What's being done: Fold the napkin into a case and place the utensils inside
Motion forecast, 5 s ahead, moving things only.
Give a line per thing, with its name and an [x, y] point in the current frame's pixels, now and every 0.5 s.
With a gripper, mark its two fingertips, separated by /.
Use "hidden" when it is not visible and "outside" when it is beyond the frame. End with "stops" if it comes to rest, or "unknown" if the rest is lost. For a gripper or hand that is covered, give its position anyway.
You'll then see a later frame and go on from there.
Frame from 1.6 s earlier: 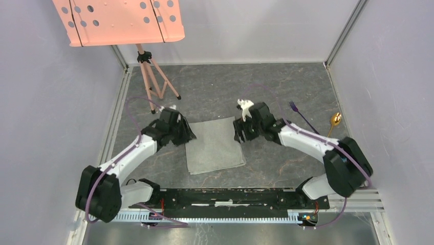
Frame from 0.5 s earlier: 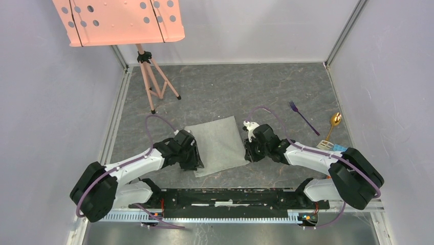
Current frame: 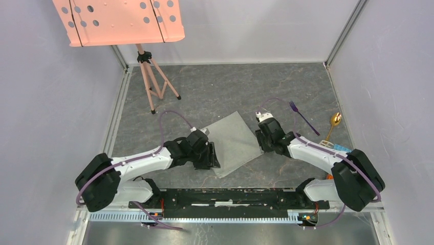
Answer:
grey cloth napkin: [231, 144] [230, 144] [229, 143] [228, 143] [228, 142] [231, 141] [233, 140] [235, 140] [239, 141] stops
robot's left gripper: [210, 167]/[219, 166] [179, 143]/[195, 138] [165, 145]/[180, 139] [164, 145]/[179, 139] [168, 146]/[183, 140] [189, 155]/[200, 142] [202, 148]/[209, 138] [203, 136]/[205, 134] [217, 129]/[218, 128] [221, 127]/[221, 126] [223, 127]/[223, 127]
robot's right gripper: [262, 147]/[270, 144] [228, 156]/[238, 147] [214, 176]/[220, 168] [218, 175]/[222, 170] [221, 171]/[221, 171] [225, 167]/[225, 167] [229, 164]/[229, 164] [234, 164]/[234, 164] [240, 162]/[240, 162] [243, 161]/[243, 161] [243, 160]/[245, 159]

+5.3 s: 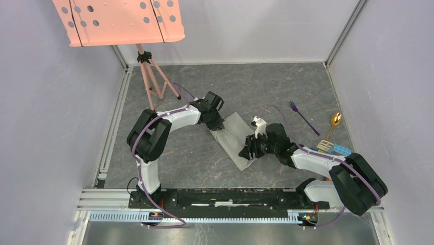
grey cloth napkin: [239, 141] [239, 141] [239, 141] [239, 141] [239, 141] [239, 141] [239, 141] [239, 141] [239, 141] [238, 141] [230, 151]
robot's left gripper: [223, 128]/[223, 128] [224, 129]/[230, 126] [216, 119]/[216, 119] [224, 122]/[224, 122] [225, 123]/[225, 123] [225, 122]/[225, 122] [225, 122]/[225, 122] [225, 122]/[225, 122] [225, 122]/[225, 122] [220, 112]/[227, 106] [202, 132]/[212, 127]
robot's right gripper: [239, 154]/[246, 150] [247, 154]/[247, 154] [247, 153]/[247, 153] [247, 153]/[247, 153] [227, 138]/[237, 131] [207, 143]/[210, 136] [215, 153]/[218, 147] [230, 170]/[232, 163] [240, 175]/[243, 167] [240, 145]/[244, 142] [222, 167]/[226, 165]

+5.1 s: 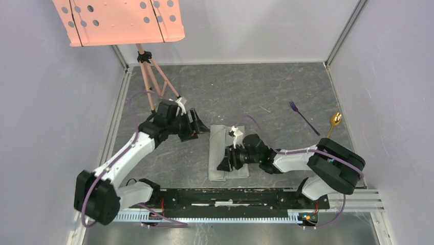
grey cloth napkin: [229, 153] [229, 153] [229, 153] [229, 153] [227, 153] [225, 152] [225, 152] [226, 152] [228, 153] [234, 148] [240, 144]
robot's left gripper: [198, 136]/[209, 131] [214, 167]/[232, 168] [244, 171]/[256, 173] [243, 173]/[249, 174] [239, 174]/[239, 174] [238, 171]/[238, 171] [238, 171]/[238, 171] [239, 172]/[239, 172] [238, 174]/[246, 176] [223, 140]/[223, 140] [226, 138]/[226, 138]
robot's right gripper: [217, 167]/[223, 164] [263, 132]/[279, 132] [270, 138]/[286, 140] [268, 144]/[284, 145] [256, 146]/[268, 146] [239, 150]/[248, 153] [239, 148]/[245, 151] [239, 142]/[242, 144] [242, 143]/[242, 143] [245, 136]/[245, 136] [247, 128]/[247, 128]

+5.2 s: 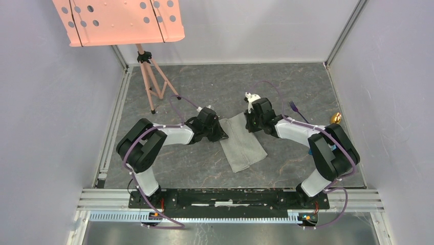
grey cloth napkin: [242, 143] [239, 145] [237, 144] [235, 144] [233, 144] [232, 144] [232, 145] [231, 144] [228, 141] [225, 138] [224, 138]
robot's left gripper: [228, 136]/[228, 136] [230, 135]/[230, 135] [230, 135]/[230, 135] [230, 135]/[230, 135] [222, 134]/[224, 134] [218, 132]/[218, 132] [218, 132]/[218, 132] [217, 132]/[218, 132] [209, 125]/[215, 124] [181, 117]/[189, 114] [169, 129]/[177, 126]
robot's right gripper: [247, 127]/[247, 127] [232, 132]/[232, 132] [228, 137]/[228, 137] [228, 134]/[228, 134] [228, 133]/[228, 133] [225, 135]/[225, 135] [224, 137]/[224, 137] [224, 138]/[224, 138] [220, 135]/[220, 135] [215, 131]/[217, 130] [205, 135]/[216, 126]

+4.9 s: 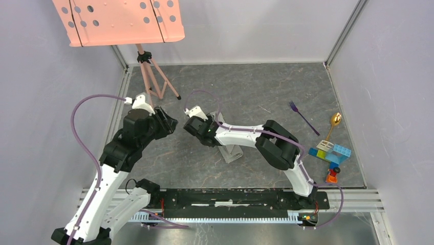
robot's left gripper: [168, 124]/[177, 120] [174, 138]/[182, 135] [178, 138]/[186, 135] [179, 138]/[187, 134] [179, 138]/[186, 134] [179, 138]/[186, 134] [179, 138]/[189, 133] [199, 129]/[204, 126] [207, 122]/[211, 121] stops
robot's right gripper: [206, 134]/[215, 128] [209, 121]/[224, 111] [213, 121]/[224, 117] [207, 120]/[217, 117] [208, 121]/[217, 118] [208, 119]/[215, 116] [213, 119]/[213, 119] [215, 115]/[215, 115] stops

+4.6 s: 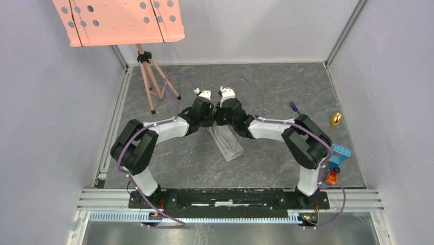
robot's right gripper: [215, 116]/[215, 116] [215, 116]/[215, 116] [214, 117]/[214, 117] [212, 123]/[212, 123] [210, 123]/[214, 121] [210, 121]/[215, 119] [213, 120]/[216, 119] [213, 117]/[213, 117] [210, 122]/[210, 122] stops

